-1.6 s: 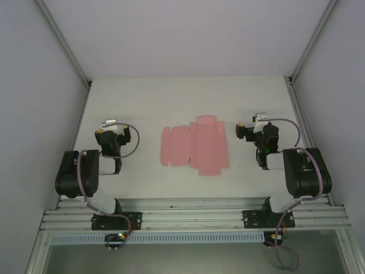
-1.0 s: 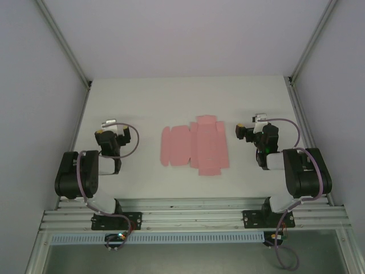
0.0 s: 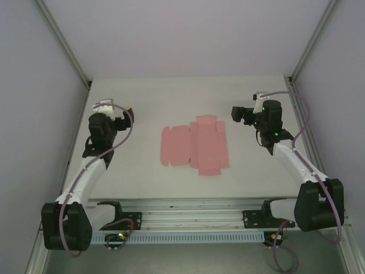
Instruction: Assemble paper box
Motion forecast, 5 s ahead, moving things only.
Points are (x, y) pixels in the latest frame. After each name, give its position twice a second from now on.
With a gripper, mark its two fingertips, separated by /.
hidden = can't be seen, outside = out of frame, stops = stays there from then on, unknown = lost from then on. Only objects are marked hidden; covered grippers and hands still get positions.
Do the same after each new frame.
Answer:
pink paper box: (197, 146) (197, 146) (197, 146) (197, 144) (197, 143) (197, 137) (196, 130) (200, 116) (204, 105) (204, 101) (202, 109)
robot's left gripper: (105, 110)/(126, 107) (147, 129)/(165, 127) (154, 135)/(171, 132) (158, 137)/(174, 134) (163, 138)/(177, 134) (178, 134)/(186, 130) (179, 126)/(180, 126) (177, 108)/(177, 109) (174, 104)/(174, 104) (171, 101)/(171, 102) (133, 119)/(153, 116)
robot's right gripper: (236, 108)/(256, 108) (216, 136)/(233, 138) (208, 134)/(222, 137) (210, 136)/(224, 141) (210, 136)/(224, 140) (210, 136)/(223, 140) (212, 136)/(226, 140) (230, 121)/(242, 123) (234, 121)/(241, 117) (236, 117)/(236, 117) (225, 138)/(225, 138)

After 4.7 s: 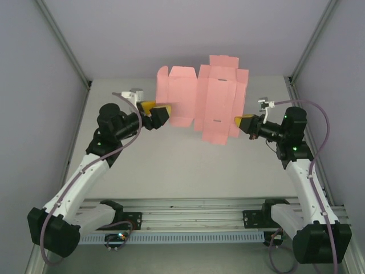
pink paper box: (204, 98) (201, 117) (197, 135) (194, 154) (194, 154) (194, 155) (193, 153) (191, 150) (191, 150) (192, 150) (195, 149)
robot's left gripper: (156, 101)/(169, 105) (132, 121)/(152, 118) (146, 121)/(165, 120) (157, 116)/(175, 116) (160, 124)/(178, 127) (169, 124)/(187, 127) (146, 135)/(164, 135) (150, 141)/(166, 139) (163, 136)/(178, 136) (160, 133)/(176, 134) (137, 133)/(154, 129)
robot's right gripper: (235, 119)/(235, 119) (227, 141)/(227, 141) (220, 135)/(220, 135) (211, 132)/(211, 132) (211, 129)/(211, 129) (215, 135)/(215, 135) (216, 132)/(216, 132) (215, 132)/(215, 132) (213, 133)/(213, 133) (213, 131)/(213, 131) (211, 125)/(211, 125)

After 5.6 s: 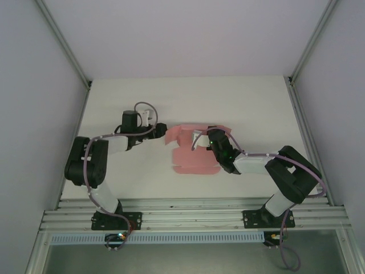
pink paper box: (197, 147) (201, 149) (202, 152) (201, 153) (199, 155) (199, 155) (198, 154) (198, 155) (201, 158) (204, 161) (205, 160)
robot's left gripper: (159, 127)/(168, 126) (177, 132)/(182, 134) (179, 140)/(184, 144) (181, 137)/(187, 142) (180, 137)/(186, 141) (182, 133)/(186, 135) (179, 132)/(180, 132) (187, 133)/(187, 134) (195, 136)/(196, 136) (196, 136)/(196, 136) (191, 137)/(194, 139)
robot's right gripper: (210, 127)/(210, 127) (210, 129)/(210, 129) (212, 131)/(212, 131) (210, 132)/(210, 132) (209, 137)/(209, 137) (209, 138)/(209, 138) (209, 145)/(212, 139) (215, 138)/(233, 122) (200, 126)/(216, 116) (197, 138)/(209, 131) (196, 138)/(207, 134)

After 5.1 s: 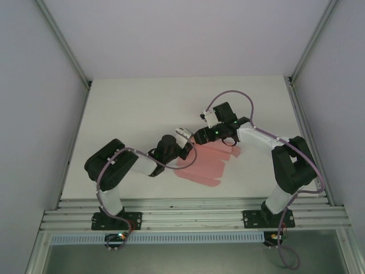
pink paper box: (205, 160) (203, 160) (199, 143) (198, 143) (199, 139) (197, 134) (196, 136) (197, 139) (188, 138) (190, 143) (191, 144)
robot's left gripper: (191, 137)/(193, 139) (192, 136)/(192, 136) (183, 119)/(184, 120) (180, 120)/(181, 120) (181, 119)/(182, 119) (174, 116)/(175, 116) (174, 118)/(175, 118) (177, 119)/(178, 119) (166, 120)/(167, 120) (172, 123)/(173, 123) (175, 123)/(176, 123)
robot's right gripper: (196, 138)/(206, 134) (196, 137)/(211, 132) (220, 121)/(239, 115) (221, 134)/(240, 129) (213, 126)/(231, 122) (226, 134)/(246, 132) (219, 127)/(238, 124) (207, 129)/(226, 122) (236, 125)/(256, 123) (213, 127)/(222, 125) (201, 136)/(209, 132)

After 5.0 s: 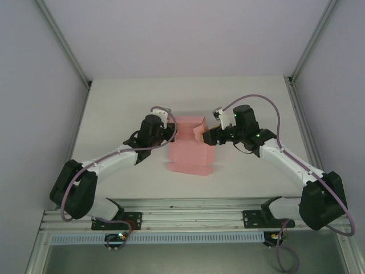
pink paper box: (191, 144) (198, 142) (204, 136) (204, 136) (202, 137) (203, 139) (204, 139) stops
robot's left gripper: (175, 123)/(176, 123) (180, 122)/(181, 122) (181, 118)/(182, 118) (180, 120)/(181, 120) (182, 119)/(183, 119) (185, 118)/(186, 118) (187, 117)/(188, 117) (186, 118)/(192, 118) (186, 120)/(198, 121) (183, 120)/(192, 121) (187, 120)/(190, 120)
robot's right gripper: (201, 136)/(209, 132) (209, 126)/(216, 123) (219, 114)/(220, 114) (218, 112)/(219, 112) (209, 121)/(223, 116) (209, 124)/(229, 114) (215, 122)/(232, 116) (223, 117)/(223, 117) (225, 118)/(225, 118) stops

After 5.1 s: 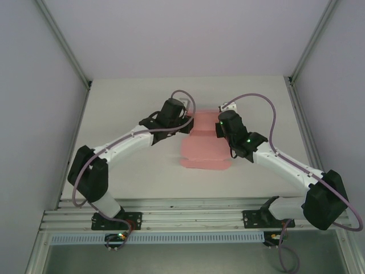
pink paper box: (206, 140) (205, 138) (206, 140) (206, 142) (213, 142) (217, 156) (212, 156) (210, 155) (208, 154) (205, 150) (197, 141)
robot's left gripper: (187, 119)/(191, 119) (190, 116)/(190, 116) (190, 119)/(194, 120) (187, 118)/(201, 122) (176, 119)/(194, 125) (158, 129)/(177, 130) (155, 130)/(173, 130) (157, 134)/(175, 133) (159, 132)/(177, 131) (160, 132)/(177, 131) (161, 126)/(178, 128)
robot's right gripper: (224, 120)/(225, 120) (224, 119)/(225, 119) (225, 122)/(226, 122) (225, 121)/(226, 121) (228, 122)/(228, 121) (211, 137)/(211, 137) (202, 141)/(203, 137) (199, 131)/(211, 115) (225, 148)/(246, 147) (220, 147)/(220, 147) (205, 132)/(205, 132)

